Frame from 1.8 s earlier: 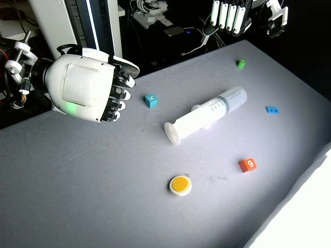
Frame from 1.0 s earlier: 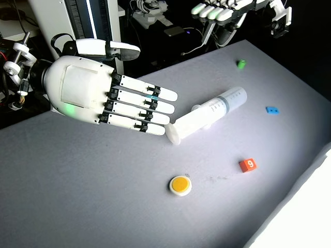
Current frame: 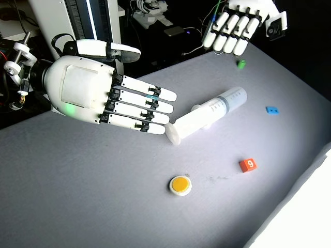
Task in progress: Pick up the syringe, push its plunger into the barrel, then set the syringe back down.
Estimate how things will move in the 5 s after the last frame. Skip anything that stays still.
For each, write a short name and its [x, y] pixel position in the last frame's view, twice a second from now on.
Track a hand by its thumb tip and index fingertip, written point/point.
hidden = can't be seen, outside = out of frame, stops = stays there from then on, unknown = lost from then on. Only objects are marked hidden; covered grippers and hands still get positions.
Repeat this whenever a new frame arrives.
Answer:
large translucent plastic syringe: [207, 114] [207, 114] [207, 114] [207, 114] [207, 114] [206, 113] [204, 109] [202, 105] [207, 95] [210, 88] [211, 85]
left robot hand: [141, 54]/[176, 97] [141, 55]/[176, 97] [141, 54]/[176, 96] [141, 53]/[176, 95] [141, 51]/[177, 93] [143, 50]/[179, 93] [145, 50]/[181, 94] [147, 49]/[183, 95] [156, 39]/[189, 105] [161, 34]/[185, 117] [168, 32]/[188, 115]
right robot hand: [215, 51]/[205, 47] [215, 67]/[242, 92] [207, 75]/[232, 106] [204, 83]/[228, 118] [204, 89]/[228, 123] [202, 91]/[224, 123] [201, 89]/[219, 118] [200, 87]/[214, 113] [203, 78]/[218, 105] [205, 71]/[224, 101] [204, 67]/[225, 99]

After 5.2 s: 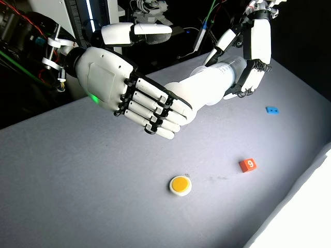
large translucent plastic syringe: [212, 84] [214, 84] [217, 83] [220, 81] [219, 81] [216, 85] [215, 93] [213, 100] [209, 105] [207, 108] [210, 113]
left robot hand: [172, 32]/[192, 111] [174, 41]/[190, 113] [182, 41]/[197, 104] [187, 35]/[203, 92] [186, 30]/[207, 94] [175, 42]/[196, 118] [153, 69]/[173, 135] [153, 64]/[179, 119] [154, 61]/[181, 115] stops
right robot hand: [204, 66]/[224, 98] [208, 70]/[228, 99] [209, 71]/[227, 98] [210, 70]/[227, 97] [208, 70]/[224, 99] [205, 74]/[220, 103] [206, 83]/[219, 109] [205, 89]/[216, 114] [201, 92]/[212, 117] [197, 96]/[213, 122] [197, 100]/[229, 132]

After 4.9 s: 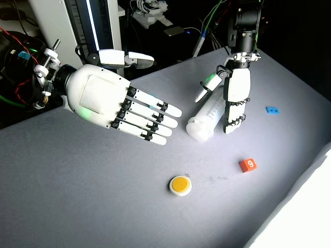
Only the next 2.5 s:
left robot hand: [154, 61]/[182, 114] [154, 61]/[182, 115] [152, 74]/[148, 100] [148, 84]/[136, 92] [147, 82]/[136, 91] [145, 81]/[136, 89]
right robot hand: [195, 102]/[226, 133] [205, 92]/[239, 127] [209, 61]/[228, 71] [228, 43]/[223, 42] [235, 40]/[217, 34] [233, 40]/[210, 33]

